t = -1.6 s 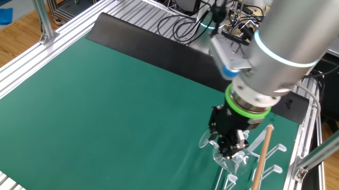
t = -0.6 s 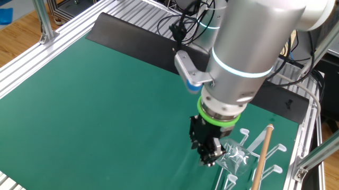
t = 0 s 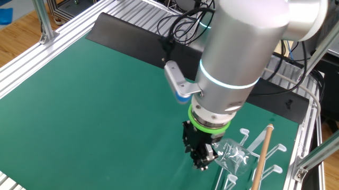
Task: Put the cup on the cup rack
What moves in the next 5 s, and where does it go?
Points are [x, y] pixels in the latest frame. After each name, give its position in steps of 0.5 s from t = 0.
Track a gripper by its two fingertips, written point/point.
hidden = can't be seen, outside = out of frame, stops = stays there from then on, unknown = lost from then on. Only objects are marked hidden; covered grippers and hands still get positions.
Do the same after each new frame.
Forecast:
gripper: [194, 165]/[188, 153] [189, 163]/[182, 152] [185, 161]/[178, 150] [184, 156]/[180, 150] [180, 150]/[178, 147] [178, 146]/[178, 146] [180, 146]/[180, 146] [182, 145]/[182, 145] [184, 143]/[184, 143] [189, 139]/[189, 139] [193, 137]/[193, 137]

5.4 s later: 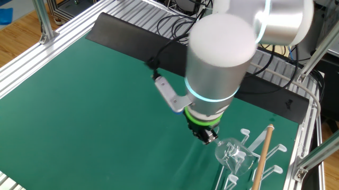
gripper: [198, 134]/[198, 134] [200, 133]/[200, 133] [208, 132]/[208, 132] [210, 129]/[210, 129] [215, 129]/[215, 129] [220, 129]/[220, 129] [224, 130]/[224, 130] [224, 130]/[224, 130] [224, 132]/[224, 132] [221, 134]/[221, 134] [216, 138]/[216, 138]

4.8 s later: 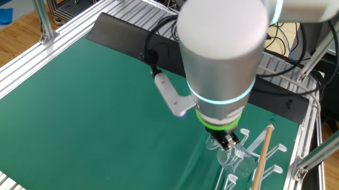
gripper: [219, 136]/[219, 136] [216, 138]/[216, 138] [217, 138]/[217, 138] [218, 138]/[218, 138] [224, 137]/[224, 137] [229, 134]/[229, 134] [235, 132]/[235, 132] [241, 136]/[241, 136] [241, 139]/[241, 139] [240, 138]/[240, 138] [236, 137]/[236, 137]

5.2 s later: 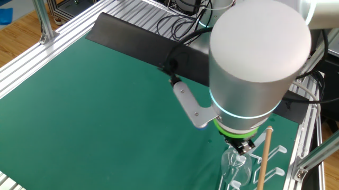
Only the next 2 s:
gripper: [230, 138]/[230, 138] [220, 138]/[220, 138] [210, 137]/[210, 137] [202, 138]/[202, 138] [198, 139]/[198, 139]

